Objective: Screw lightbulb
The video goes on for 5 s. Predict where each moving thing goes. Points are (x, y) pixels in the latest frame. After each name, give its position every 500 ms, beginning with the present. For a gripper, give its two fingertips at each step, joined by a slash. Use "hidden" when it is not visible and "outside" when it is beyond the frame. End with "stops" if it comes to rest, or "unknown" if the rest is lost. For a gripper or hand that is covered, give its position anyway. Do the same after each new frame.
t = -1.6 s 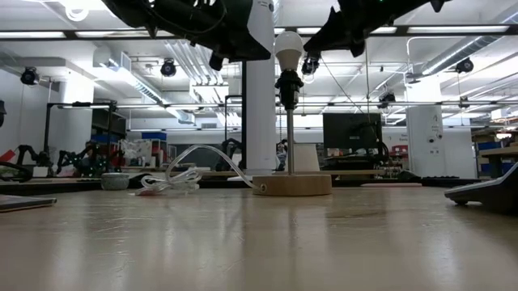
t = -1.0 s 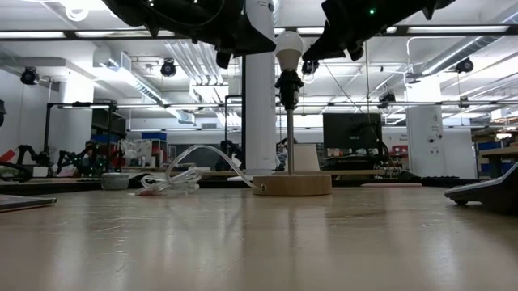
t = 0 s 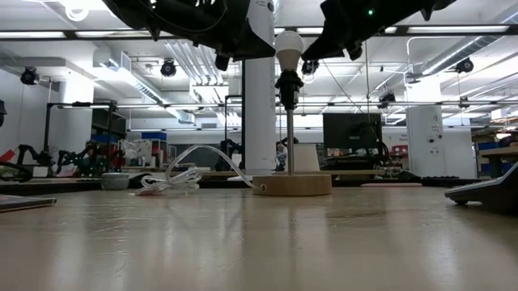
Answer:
robot's left gripper: (275, 52)/(275, 52) (272, 56)/(272, 56) (274, 52)/(274, 52) (272, 55)/(272, 55) (268, 55)/(268, 55) (270, 50)/(270, 50) (268, 55)/(268, 55) (264, 44)/(264, 44) (271, 49)/(271, 49) (269, 53)/(269, 53) (266, 53)/(266, 53)
robot's right gripper: (304, 57)/(304, 57) (302, 54)/(302, 54) (305, 56)/(305, 56) (300, 50)/(300, 50) (307, 57)/(307, 57) (300, 54)/(300, 54) (296, 48)/(296, 48) (304, 57)/(304, 57) (299, 54)/(299, 54) (298, 50)/(298, 50) (303, 56)/(303, 56)

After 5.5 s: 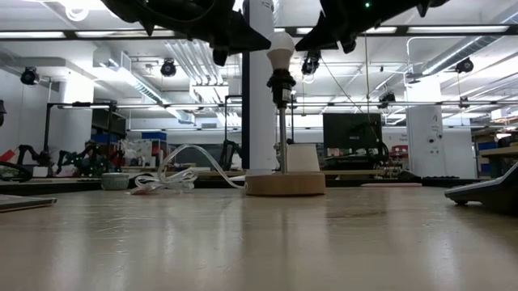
robot's left gripper: (270, 46)/(270, 46) (269, 58)/(269, 58) (269, 50)/(269, 50) (269, 57)/(269, 57) (263, 53)/(263, 53) (270, 45)/(270, 45) (268, 52)/(268, 52) (264, 48)/(264, 48) (268, 51)/(268, 51) (265, 52)/(265, 52) (271, 40)/(271, 40)
robot's right gripper: (297, 47)/(297, 47) (296, 43)/(296, 43) (301, 55)/(301, 55) (297, 54)/(297, 54) (301, 58)/(301, 58) (298, 54)/(298, 54) (295, 50)/(295, 50) (303, 59)/(303, 59) (298, 53)/(298, 53) (299, 50)/(299, 50) (298, 48)/(298, 48)

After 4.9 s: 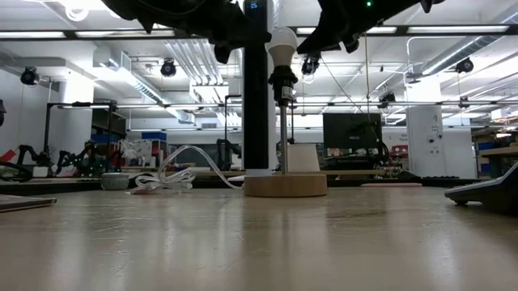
robot's left gripper: (271, 37)/(271, 37) (269, 46)/(269, 46) (266, 50)/(266, 50) (266, 51)/(266, 51) (265, 46)/(265, 46) (268, 40)/(268, 40) (261, 31)/(261, 31) (264, 49)/(264, 49) (270, 41)/(270, 41) (270, 43)/(270, 43) (266, 42)/(266, 42)
robot's right gripper: (299, 50)/(299, 50) (295, 43)/(295, 43) (302, 52)/(302, 52) (298, 46)/(298, 46) (300, 49)/(300, 49) (298, 46)/(298, 46) (305, 57)/(305, 57) (295, 28)/(295, 28) (293, 40)/(293, 40) (294, 42)/(294, 42) (296, 45)/(296, 45)

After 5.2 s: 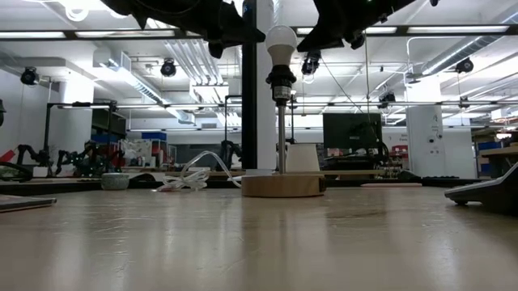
robot's left gripper: (265, 38)/(265, 38) (261, 36)/(261, 36) (269, 50)/(269, 50) (263, 52)/(263, 52) (270, 41)/(270, 41) (269, 32)/(269, 32) (270, 42)/(270, 42) (276, 31)/(276, 31) (271, 31)/(271, 31) (274, 38)/(274, 38) (274, 23)/(274, 23)
robot's right gripper: (299, 47)/(299, 47) (303, 52)/(303, 52) (297, 41)/(297, 41) (303, 46)/(303, 46) (298, 34)/(298, 34) (305, 47)/(305, 47) (299, 36)/(299, 36) (305, 44)/(305, 44) (305, 41)/(305, 41) (302, 40)/(302, 40) (305, 45)/(305, 45)

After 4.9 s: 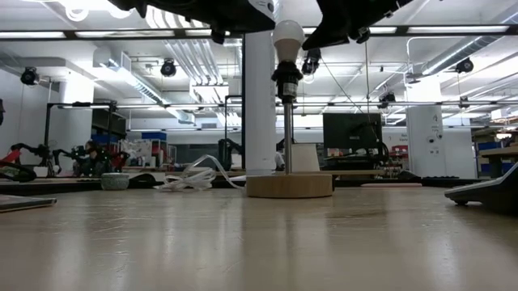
robot's left gripper: (275, 25)/(275, 25) (267, 39)/(267, 39) (274, 38)/(274, 38) (268, 30)/(268, 30) (273, 39)/(273, 39) (269, 44)/(269, 44) (267, 42)/(267, 42) (274, 32)/(274, 32) (269, 31)/(269, 31) (272, 35)/(272, 35) (267, 38)/(267, 38)
robot's right gripper: (305, 46)/(305, 46) (303, 35)/(303, 35) (304, 41)/(304, 41) (311, 45)/(311, 45) (302, 32)/(302, 32) (303, 37)/(303, 37) (304, 32)/(304, 32) (305, 42)/(305, 42) (308, 45)/(308, 45) (304, 37)/(304, 37) (307, 44)/(307, 44)

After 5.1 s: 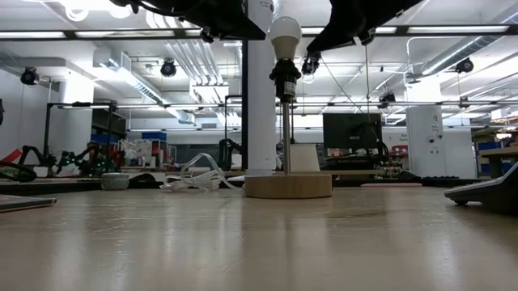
robot's left gripper: (265, 36)/(265, 36) (270, 28)/(270, 28) (270, 24)/(270, 24) (269, 33)/(269, 33) (272, 26)/(272, 26) (266, 35)/(266, 35) (271, 30)/(271, 30) (271, 27)/(271, 27) (267, 6)/(267, 6) (258, 17)/(258, 17) (263, 19)/(263, 19)
robot's right gripper: (309, 48)/(309, 48) (301, 28)/(301, 28) (304, 41)/(304, 41) (304, 35)/(304, 35) (304, 41)/(304, 41) (303, 31)/(303, 31) (303, 35)/(303, 35) (303, 37)/(303, 37) (305, 34)/(305, 34) (303, 19)/(303, 19) (299, 26)/(299, 26)

